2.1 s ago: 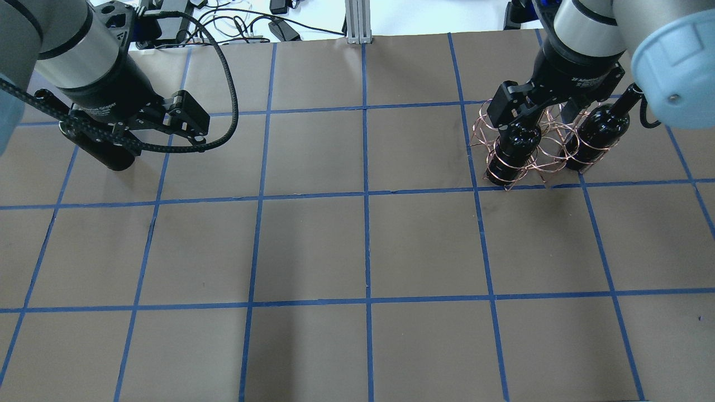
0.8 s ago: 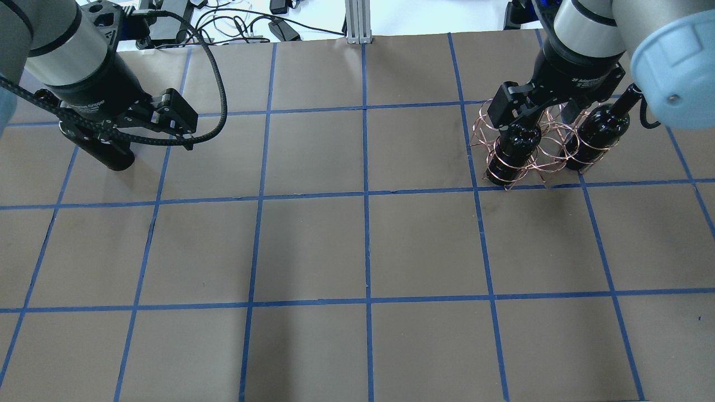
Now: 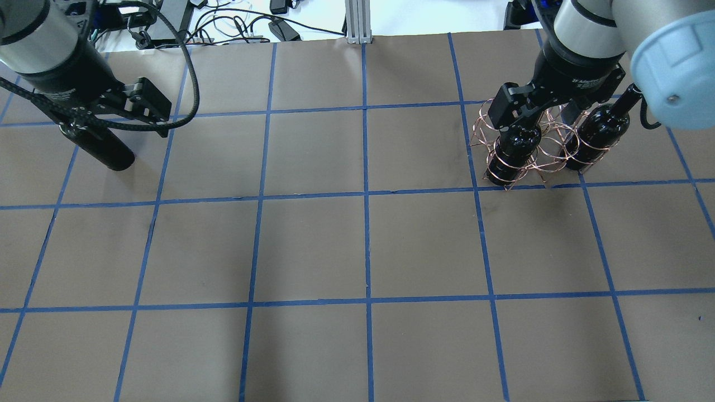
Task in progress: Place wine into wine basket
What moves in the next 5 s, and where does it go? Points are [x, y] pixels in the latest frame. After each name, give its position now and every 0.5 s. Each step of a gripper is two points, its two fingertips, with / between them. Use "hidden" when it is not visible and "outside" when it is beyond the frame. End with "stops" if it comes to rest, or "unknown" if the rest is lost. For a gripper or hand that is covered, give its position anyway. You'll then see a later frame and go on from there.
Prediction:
robot's left gripper: [104, 134]/[161, 132] [17, 111]/[74, 111] outside/[35, 100] outside/[46, 91] [17, 99]/[60, 97] [29, 103]/[70, 101] [37, 105]/[75, 103] [47, 111]/[79, 108] [51, 113]/[76, 112] [53, 112]/[72, 111] [49, 110]/[64, 109]

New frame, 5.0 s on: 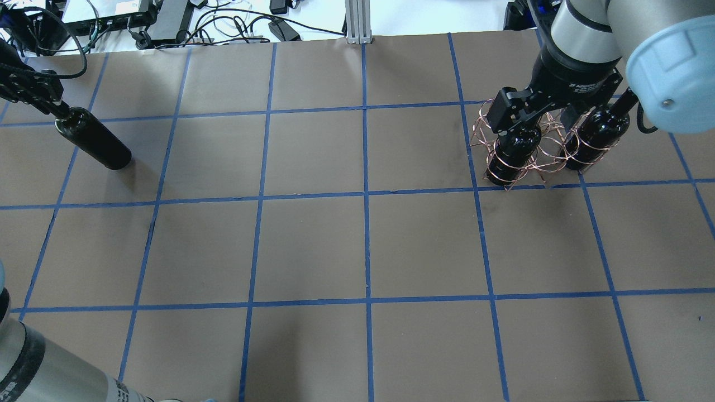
dark wine bottle: [88, 134] [131, 128] [201, 148] [263, 183] [287, 201] [292, 210] [293, 217] stops
robot's left gripper: [49, 109]/[64, 109] [93, 99]/[108, 98] [174, 124]/[189, 123] [242, 159]/[259, 159] [269, 178]/[286, 178] [273, 185]/[289, 185] [265, 183]/[297, 183] [234, 144]/[286, 143] [149, 104]/[202, 98] [78, 111]/[134, 106] [54, 129]/[112, 125]
robot's right gripper: [504, 138]/[562, 125] [504, 140]/[562, 127] [504, 140]/[562, 126] [504, 140]/[562, 126] [504, 140]/[562, 127] [503, 141]/[561, 127] [506, 143]/[565, 129] [508, 140]/[568, 127] [477, 143]/[538, 132] [471, 139]/[531, 128] [488, 129]/[549, 120]

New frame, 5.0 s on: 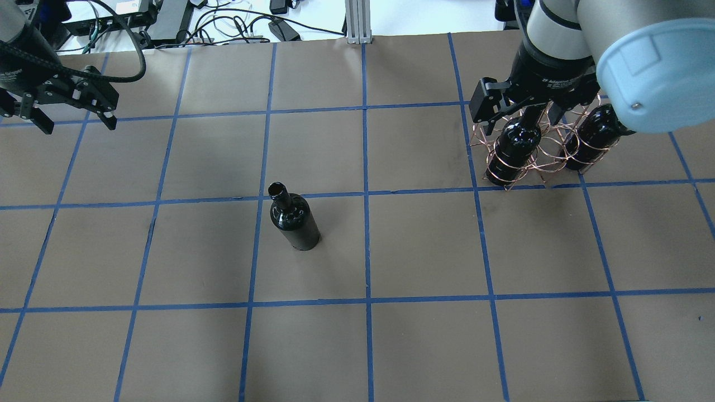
robot's left gripper: [53, 129]/[112, 125] [49, 137]/[109, 132] [48, 141]/[107, 137] [24, 138]/[87, 136] [20, 144]/[83, 143] stops
robot's right gripper: [488, 129]/[549, 120] [484, 126]/[544, 119] [483, 127]/[544, 122] [483, 126]/[544, 124] [477, 124]/[537, 124] [479, 124]/[539, 124] [483, 125]/[544, 124] [438, 121]/[500, 125] [299, 138]/[354, 149] [257, 161]/[307, 175] [256, 194]/[304, 204]

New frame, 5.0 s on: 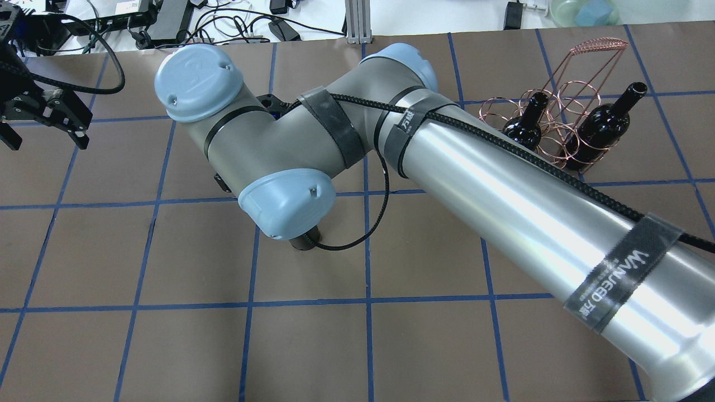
dark wine bottle: [294, 217] [294, 217] [294, 217] [294, 217] [293, 216] [304, 210] [352, 194] [447, 175] [537, 161] [572, 144] [584, 124]
robot's left gripper: [20, 146]/[83, 145] [21, 146]/[83, 145] [26, 146]/[88, 145] [32, 145]/[93, 144] [34, 148]/[95, 146] [35, 148]/[95, 146] [37, 148]/[97, 146] [59, 145]/[117, 142] [91, 143]/[150, 139] [113, 141]/[172, 140] [123, 141]/[181, 140]
robot's right gripper: [257, 195]/[305, 205] [262, 199]/[306, 206] [262, 195]/[305, 202] [267, 197]/[301, 202] [273, 198]/[294, 201] [275, 195]/[292, 198] [311, 173]/[330, 176] [434, 145]/[457, 144] [534, 127]/[561, 124] [619, 108]/[645, 104] [629, 82]/[654, 78]

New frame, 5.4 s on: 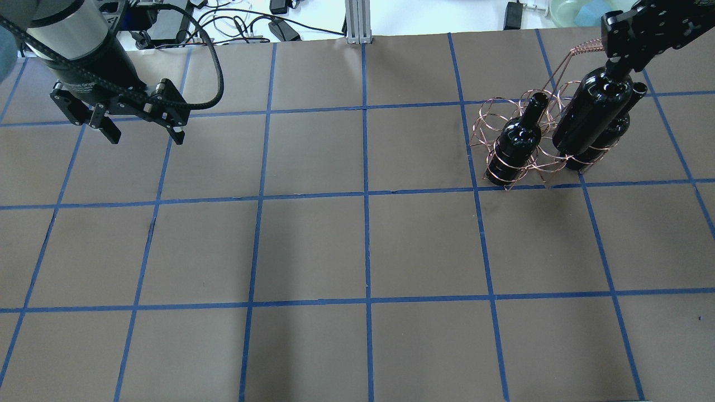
dark wine bottle: [593, 106] [589, 105] [585, 104] [581, 104] [576, 107] [570, 117] [566, 127] [562, 134] stops
robot's right gripper: [615, 68]/[637, 65] [610, 61]/[632, 59] [605, 63]/[626, 61] [601, 67]/[621, 65] [595, 68]/[614, 66] [587, 79]/[606, 77] [580, 91]/[598, 90] [575, 101]/[593, 99] [568, 105]/[598, 103] [568, 82]/[623, 78] [522, 75]/[585, 70]

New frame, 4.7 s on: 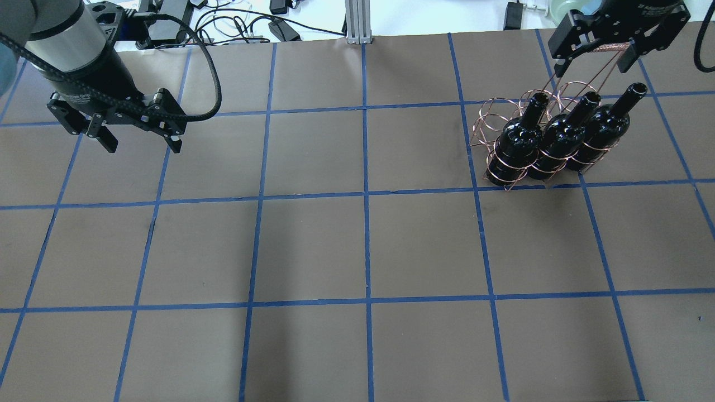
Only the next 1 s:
robot's right gripper: [561, 71]/[621, 67] [500, 86]/[564, 82] [496, 92]/[560, 89]

